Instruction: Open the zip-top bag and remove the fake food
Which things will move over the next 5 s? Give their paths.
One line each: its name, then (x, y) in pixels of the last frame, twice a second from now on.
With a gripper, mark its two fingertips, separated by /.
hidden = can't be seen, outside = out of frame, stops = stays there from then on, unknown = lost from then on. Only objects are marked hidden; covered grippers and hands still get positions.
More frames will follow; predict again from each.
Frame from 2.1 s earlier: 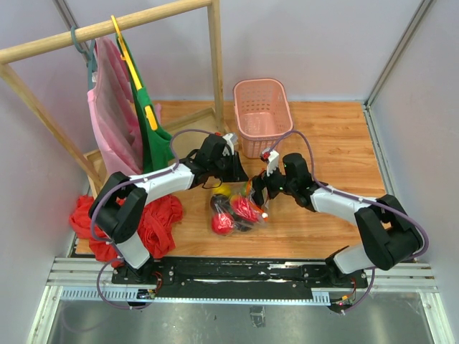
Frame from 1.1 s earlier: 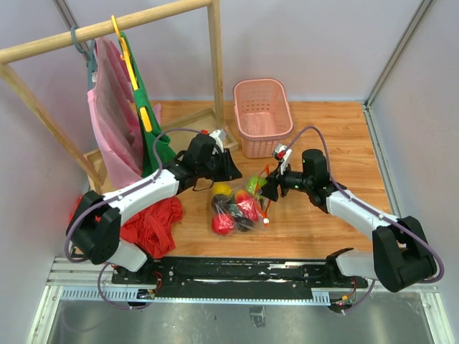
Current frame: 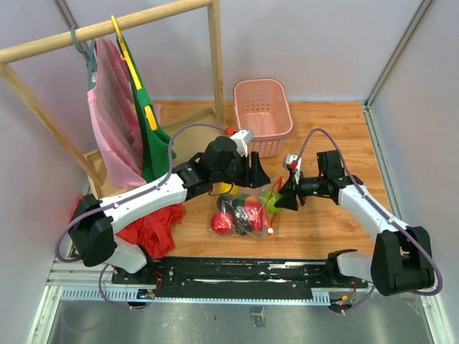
green apple: (272, 201) (270, 198) (267, 196) (267, 198) (271, 198) (274, 198) (284, 187) (292, 157) (291, 126) (287, 103) (264, 115)
green shirt on yellow hanger: (148, 116) (148, 116) (148, 116) (148, 116) (148, 116) (148, 116) (144, 111) (138, 102) (144, 106) (144, 111) (146, 114)
robot's left gripper: (259, 177)/(269, 179) (255, 183)/(264, 184) (251, 193)/(258, 194) (250, 192)/(256, 193) (248, 190)/(256, 191) (243, 169)/(253, 170) (227, 157)/(243, 161) (222, 149)/(236, 155) (228, 156)/(241, 162) (228, 157)/(242, 163) (226, 160)/(240, 164)
robot's right gripper: (275, 204)/(278, 194) (274, 200)/(277, 191) (267, 206)/(271, 190) (260, 207)/(265, 192) (263, 209)/(269, 195) (268, 206)/(275, 191) (281, 200)/(286, 186) (288, 167)/(294, 153) (286, 129)/(296, 118) (279, 108)/(292, 99) (267, 111)/(284, 95)

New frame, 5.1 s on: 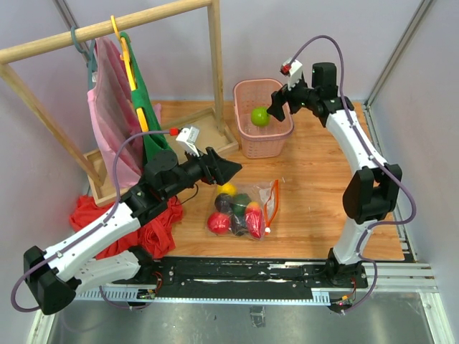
dark purple fruit: (239, 225) (239, 225) (239, 225) (239, 225) (239, 225) (238, 225) (237, 226) (237, 226) (236, 226) (233, 226) (230, 229)
robot's left gripper: (226, 161)/(241, 164) (232, 168)/(249, 172) (234, 173)/(248, 176) (234, 190)/(245, 193) (238, 201)/(247, 204) (240, 206)/(250, 209) (241, 209)/(248, 211) (236, 201)/(247, 203) (228, 199)/(244, 199) (224, 211)/(239, 211) (230, 215)/(238, 215)
robot's right gripper: (267, 111)/(284, 95) (273, 133)/(285, 110) (277, 184)/(288, 161) (282, 198)/(291, 191) (277, 205)/(280, 203) (263, 208)/(268, 206) (259, 207)/(267, 203) (268, 201)/(276, 198) (269, 206)/(272, 206) (256, 205)/(264, 205) (246, 208)/(256, 204)

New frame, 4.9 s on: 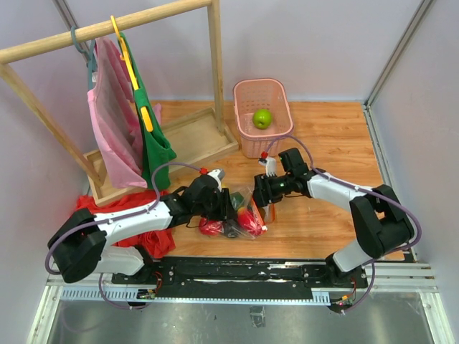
brown kiwi: (259, 213) (258, 216) (259, 216) hidden hidden (265, 210) (274, 207) (287, 182) (284, 135) (284, 110) (270, 116)
robot's left gripper: (229, 215)/(237, 215) (227, 212)/(236, 212) (225, 205)/(236, 205) (225, 199)/(235, 199) (222, 200)/(232, 199) (225, 196)/(234, 194) (227, 194)/(235, 193) (224, 194)/(237, 192) (215, 187)/(230, 184) stops
robot's right gripper: (248, 208)/(257, 205) (249, 216)/(259, 209) (253, 217)/(263, 207) (252, 224)/(261, 211) (252, 219)/(259, 208) (263, 219)/(266, 206) (277, 220)/(278, 207) (291, 192)/(292, 178) (284, 145)/(289, 132) (281, 116)/(291, 106) (279, 112)/(289, 103)

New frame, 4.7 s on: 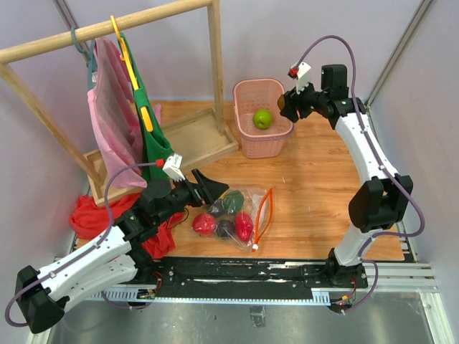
brown kiwi: (284, 102) (260, 124) (251, 134) stops
robot's left gripper: (212, 187)/(227, 184) (212, 187)/(227, 184) (215, 190)/(228, 188) (218, 190)/(229, 189) (221, 198)/(231, 199) (226, 204)/(233, 205) (238, 165)/(254, 161) (255, 101)/(265, 80) (261, 94)/(268, 68) (247, 126)/(259, 113) (232, 193)/(235, 193)
robot's right gripper: (282, 112)/(292, 103) (275, 114)/(292, 100) (272, 109)/(289, 93) (269, 143)/(279, 121) (275, 213)/(270, 184) (270, 226)/(267, 219) (270, 223)/(268, 218) (276, 228)/(274, 222) (275, 225)/(273, 219) (271, 225)/(271, 219) (266, 222)/(267, 220)

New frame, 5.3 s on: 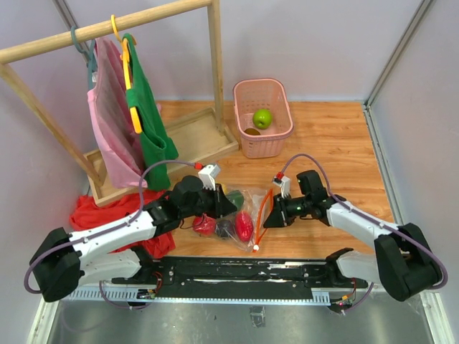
red and yellow mango: (244, 226) (245, 226) (253, 224) (257, 224) (261, 220) (266, 214) (269, 214) (276, 206) (285, 181) (283, 128) (280, 101)
robot's left gripper: (237, 208)/(237, 208) (237, 222)/(237, 222) (243, 221)/(243, 221) (245, 223)/(246, 223) (236, 211)/(241, 212) (223, 201)/(239, 202) (217, 194)/(233, 194) (216, 194)/(231, 193) (212, 193)/(229, 192) (207, 195)/(226, 194) (206, 195)/(225, 193)
robot's right gripper: (264, 225)/(265, 224) (251, 220)/(255, 219) (247, 221)/(257, 218) (249, 229)/(260, 222) (251, 223)/(261, 215) (259, 220)/(266, 210) (264, 219)/(269, 210) (272, 212)/(277, 203) (282, 188)/(287, 176) (278, 135)/(285, 121) (274, 109)/(284, 95)

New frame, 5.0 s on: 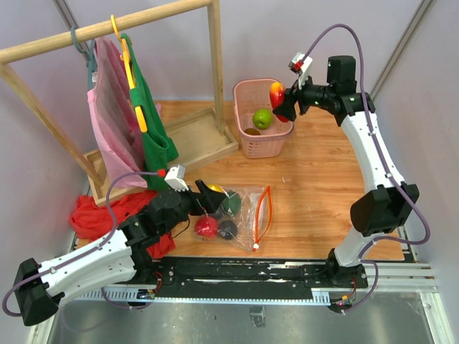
green apple: (263, 119) (263, 119) (263, 119) (251, 118) (248, 116) stops
red and yellow mango: (280, 102) (279, 96) (278, 108) (266, 139) (263, 146) stops
robot's right gripper: (274, 110)/(284, 96) (272, 100)/(284, 88) (271, 100)/(287, 88) (271, 101)/(289, 87) (284, 108)/(300, 95) (290, 135)/(303, 123) (287, 172)/(298, 162) (281, 193)/(289, 192) (274, 203)/(277, 203) (265, 210)/(266, 211) (255, 210)/(256, 211)

